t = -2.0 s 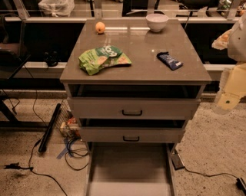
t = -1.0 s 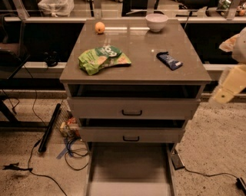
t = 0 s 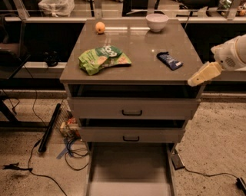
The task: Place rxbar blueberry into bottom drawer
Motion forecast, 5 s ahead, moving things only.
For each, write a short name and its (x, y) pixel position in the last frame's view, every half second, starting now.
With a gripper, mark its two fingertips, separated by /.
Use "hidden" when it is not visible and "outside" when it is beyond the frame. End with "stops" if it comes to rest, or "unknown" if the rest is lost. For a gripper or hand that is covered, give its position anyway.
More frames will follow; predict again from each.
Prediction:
robot gripper with yellow fingers: (190, 85)/(189, 81) (188, 82)/(187, 79) (178, 75)/(177, 71) (168, 69)/(169, 64) (161, 68)/(164, 62) (157, 66)/(160, 60) (157, 64)/(161, 58) (158, 63)/(160, 58) stops

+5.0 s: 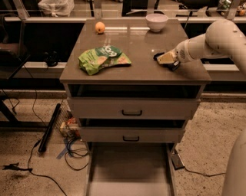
dark blue snack bar: (167, 61) (172, 57) (172, 56) (171, 60) (167, 74) (162, 82) (163, 81) (163, 81) (172, 71) (176, 61) (175, 67)
robot gripper with yellow fingers: (159, 62)/(160, 58) (164, 57)/(165, 53) (164, 56)/(165, 52) (163, 60)/(164, 56) (160, 75)/(161, 70) (154, 86)/(157, 77) (155, 85)/(157, 77) (155, 85)/(157, 77) (165, 72)/(168, 64) (170, 60)/(171, 55) (168, 65)/(168, 60)

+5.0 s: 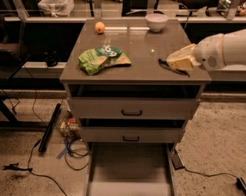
dark blue snack bar: (175, 67) (162, 89) (156, 97) (147, 124) (140, 139) (133, 150) (126, 160) (123, 167) (119, 172) (117, 173) (115, 173)
robot gripper with yellow fingers: (168, 65)/(168, 60) (155, 86)/(156, 81) (149, 93)/(150, 90) (140, 120)/(141, 117) (134, 137)/(134, 133) (128, 148)/(129, 144) (122, 158)/(123, 155) (119, 165)/(120, 162) (116, 170)/(117, 167) (112, 173)/(114, 169) (106, 177)/(112, 169)

